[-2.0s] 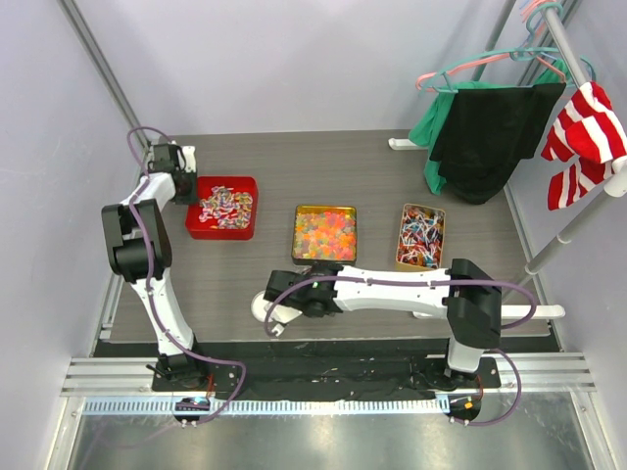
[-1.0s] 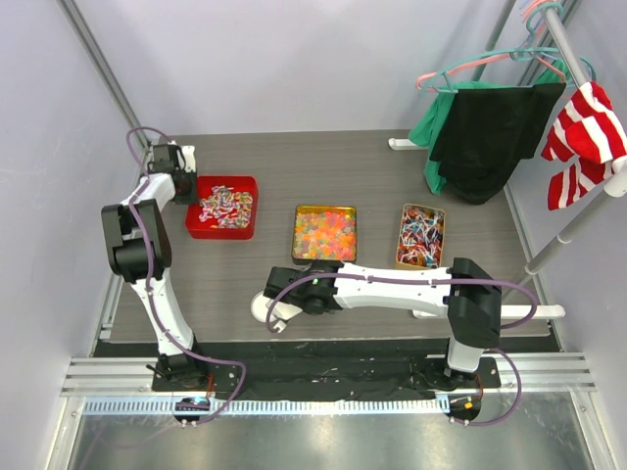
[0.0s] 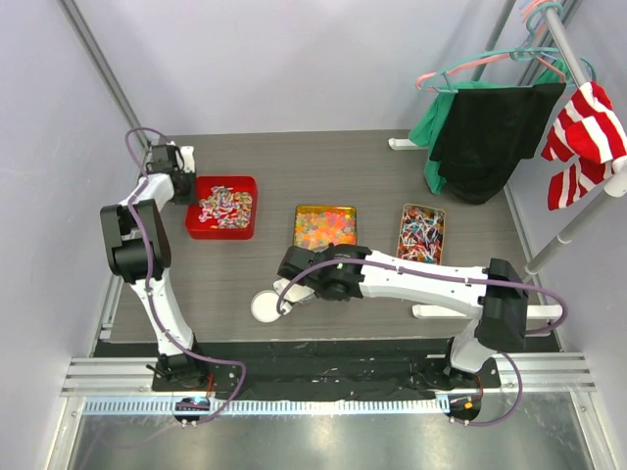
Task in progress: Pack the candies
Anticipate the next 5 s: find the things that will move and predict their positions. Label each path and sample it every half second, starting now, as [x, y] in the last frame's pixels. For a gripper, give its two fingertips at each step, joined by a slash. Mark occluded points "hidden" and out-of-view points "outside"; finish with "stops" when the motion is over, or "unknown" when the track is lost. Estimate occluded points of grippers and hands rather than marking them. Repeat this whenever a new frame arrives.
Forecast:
clear scoop: [304, 294] [332, 230] [336, 210] [328, 200] [326, 200] [326, 202] [326, 198] [326, 196] [328, 195] stops
robot's left gripper: [194, 203]/[195, 203] [196, 200]/[207, 200] [218, 180]/[244, 184] [294, 171]/[310, 176] [312, 183]/[324, 184] [316, 182]/[325, 182] [320, 189]/[327, 189] [328, 194]/[328, 194] [331, 193]/[331, 193] stops
robot's right gripper: [337, 253]/[336, 250] [374, 221]/[374, 218] [376, 227]/[377, 225] [363, 221]/[365, 219] [359, 218]/[361, 216] [362, 223]/[364, 221] [360, 217]/[361, 215] [359, 211]/[360, 209] [355, 215]/[363, 202] [356, 212]/[362, 202] [357, 217]/[363, 205]

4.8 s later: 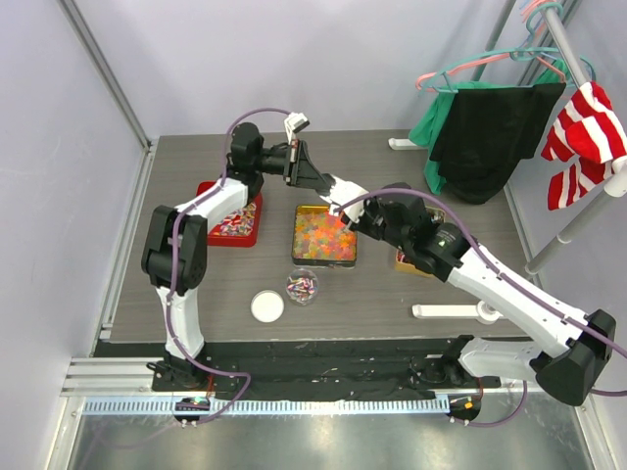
clear scoop: [331, 193] [331, 196] [333, 206] [335, 210] [333, 207] [333, 206] [331, 207] [329, 208] [333, 207] [332, 200] [333, 200]
robot's left gripper: [332, 188]/[332, 188] [335, 191]/[335, 190] [335, 202]/[335, 202] [335, 200]/[335, 200] [335, 201]/[335, 201] [334, 200]/[334, 200] [334, 200]/[334, 200] [314, 191]/[324, 189] [282, 200]/[306, 206] [279, 212]/[297, 218] [289, 224]/[297, 227]
robot's right gripper: [356, 213]/[362, 204] [356, 217]/[365, 201] [356, 210]/[365, 194] [360, 233]/[370, 214] [359, 229]/[366, 215] [357, 224]/[364, 212] [362, 218]/[364, 215] [360, 217]/[362, 215] [368, 222]/[369, 219] stops

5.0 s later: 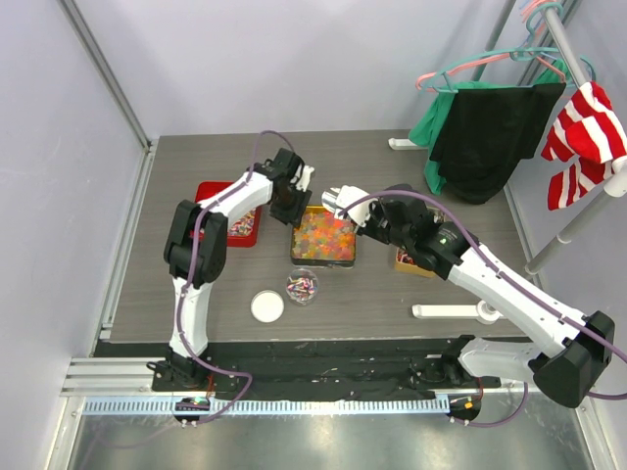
gold tin of gummy candies: [323, 235] [317, 233] [310, 231] [304, 224] [305, 213] [309, 207] stops
clear scoop: [333, 200] [325, 202] [317, 204] [309, 205] [306, 204] hidden hidden hidden hidden hidden hidden
robot's left gripper: [287, 223]/[298, 227] [288, 224]/[290, 225] [288, 208]/[289, 208] [284, 202]/[285, 202] [281, 184]/[282, 184] [283, 185]/[284, 186] [282, 187]/[283, 187] stops
robot's right gripper: [370, 217]/[371, 214] [370, 217]/[371, 214] [362, 219]/[364, 217] [352, 214]/[352, 212] [354, 210]/[354, 208] [345, 204]/[345, 202] [336, 207]/[335, 205] [332, 221]/[332, 219] [323, 227]/[323, 224] [321, 230]/[321, 228] [320, 234]/[321, 232]

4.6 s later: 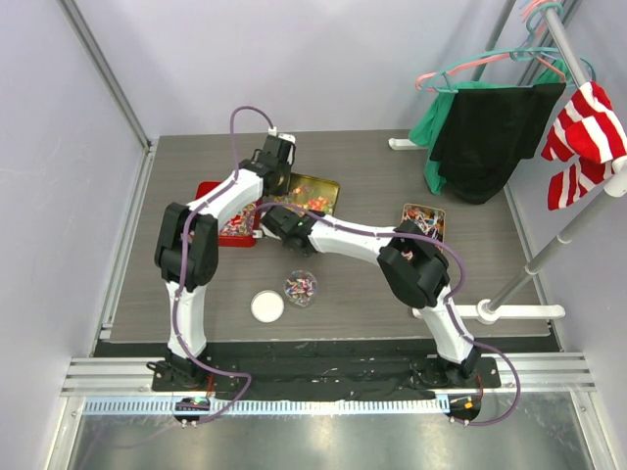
clear scoop: hidden hidden [296, 221] [297, 221] [300, 221] [307, 226] [316, 245] [314, 271] [309, 281] [305, 288] [304, 288]
robot's left gripper: [279, 190]/[280, 190] [282, 192]/[283, 192] [285, 193]/[286, 193] [286, 194]/[287, 194] [286, 199]/[287, 199] [282, 200]/[283, 200] [272, 195]/[283, 196] [265, 194]/[290, 198] [259, 180]/[285, 183] [238, 185]/[265, 188] [237, 190]/[264, 192]
robot's right gripper: [320, 232]/[320, 229] [322, 234]/[322, 232] [331, 233]/[332, 230] [331, 233]/[332, 231] [330, 232]/[331, 230] [335, 239]/[336, 237] [351, 256]/[352, 254] [354, 270]/[354, 267] [356, 271]/[355, 268] [358, 268]/[357, 265] [355, 266]/[354, 263]

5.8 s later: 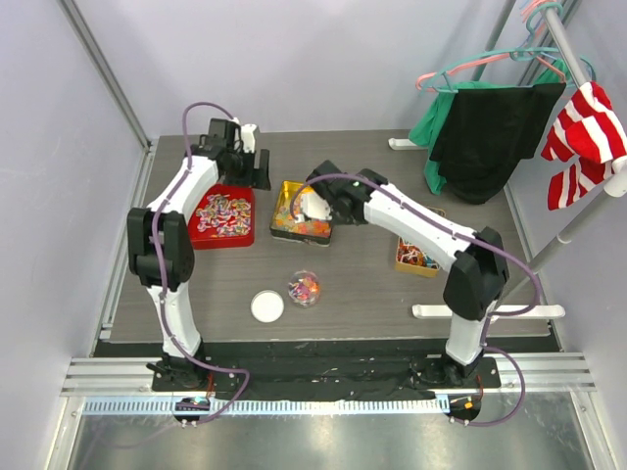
gold tin of gummy candies: [304, 213] [304, 213] [304, 213] [304, 214] [297, 217] [292, 214] [293, 216] [293, 222] stops
clear scoop: [308, 223] [306, 214] [306, 217] [299, 228] [302, 234] [298, 232] [294, 226] [294, 228] [292, 228] [289, 228] [286, 228]
robot's left gripper: [247, 186]/[271, 188] [268, 192]/[289, 198] [268, 196]/[283, 201] [271, 199]/[282, 203] [279, 198]/[279, 199] [278, 190]/[278, 191] [284, 190]/[285, 191] [286, 196]/[286, 196] stops
robot's right gripper: [365, 212]/[365, 209] [358, 202]/[358, 199] [359, 207]/[359, 204] [347, 216]/[347, 214] [348, 218]/[348, 216] [356, 208]/[355, 206] [350, 194]/[349, 192] [348, 201]/[346, 199] [342, 211]/[340, 209] [337, 218]/[335, 216] [327, 231]/[327, 229]

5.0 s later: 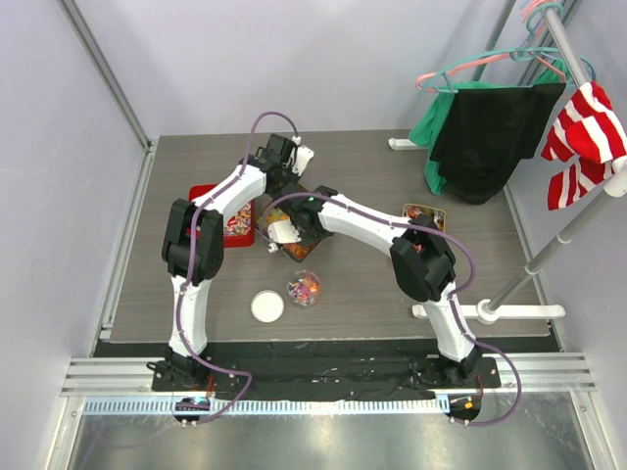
gold tin of gummy candies: [293, 224] [291, 227] [295, 224] [294, 216] [294, 206] stops
clear scoop: [286, 228] [284, 231] [297, 224] [310, 228] [318, 239] [312, 270] [308, 284] [307, 286] [308, 275] [331, 229] [344, 213]
robot's left gripper: [284, 198]/[284, 198] [281, 203]/[282, 203] [281, 202]/[281, 202] [278, 199]/[279, 200] [270, 190]/[277, 192] [267, 186]/[291, 192] [255, 174]/[282, 180] [226, 187]/[255, 192] [220, 193]/[250, 199] [216, 201]/[246, 207] [209, 212]/[238, 220]
robot's right gripper: [328, 230]/[327, 227] [328, 235]/[328, 233] [332, 239]/[333, 236] [338, 234]/[339, 232] [355, 244]/[355, 242] [358, 261]/[358, 259] [357, 260]/[356, 258] [355, 257]/[354, 255] [361, 252]/[360, 250] [381, 233]/[381, 231] [380, 228]/[382, 226]

